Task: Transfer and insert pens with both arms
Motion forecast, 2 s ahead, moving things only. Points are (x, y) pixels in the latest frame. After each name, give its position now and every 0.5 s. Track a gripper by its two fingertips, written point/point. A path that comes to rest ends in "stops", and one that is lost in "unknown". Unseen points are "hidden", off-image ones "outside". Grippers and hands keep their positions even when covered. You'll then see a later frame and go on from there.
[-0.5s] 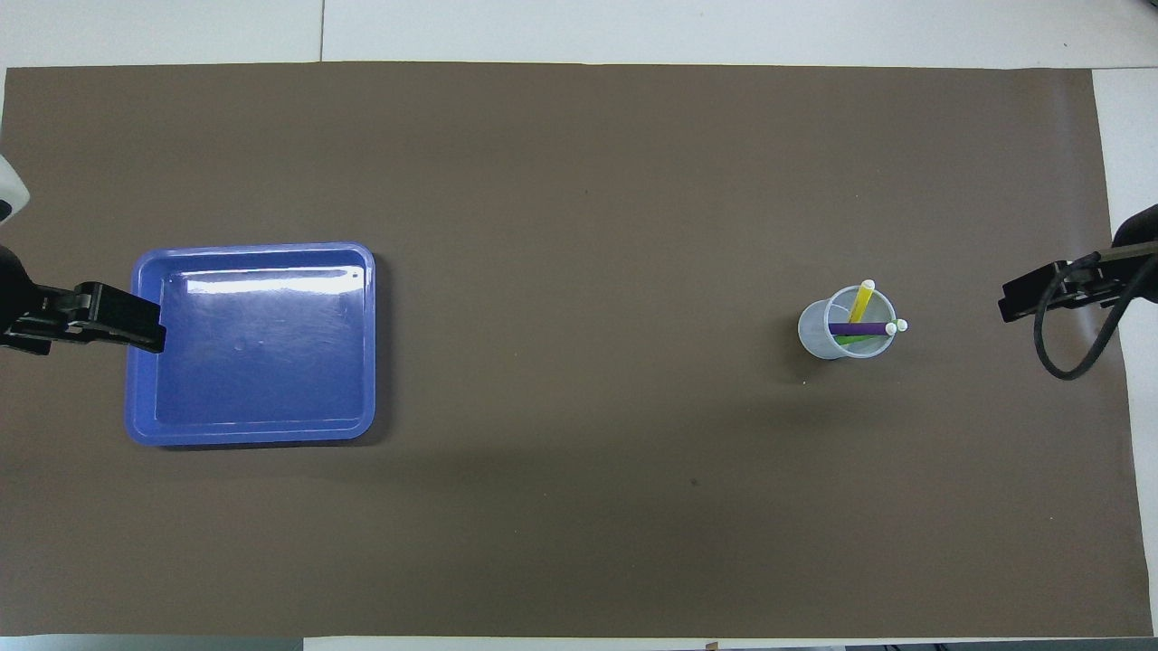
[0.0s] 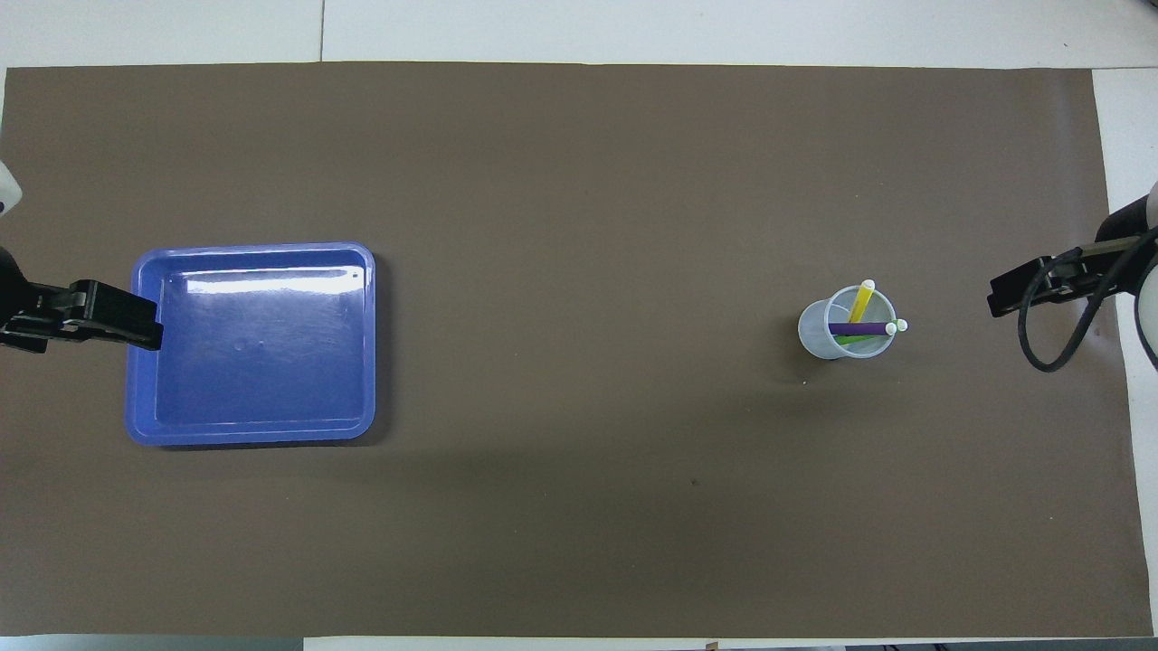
robot's left gripper: (149, 336)/(41, 340) (144, 336)/(34, 340) (131, 341)/(18, 345) stops
robot's right gripper: (1088, 292)/(998, 305) (1101, 291)/(1010, 302) (1116, 293)/(1024, 302) (1129, 289)/(1033, 297) (1142, 311)/(1044, 317)

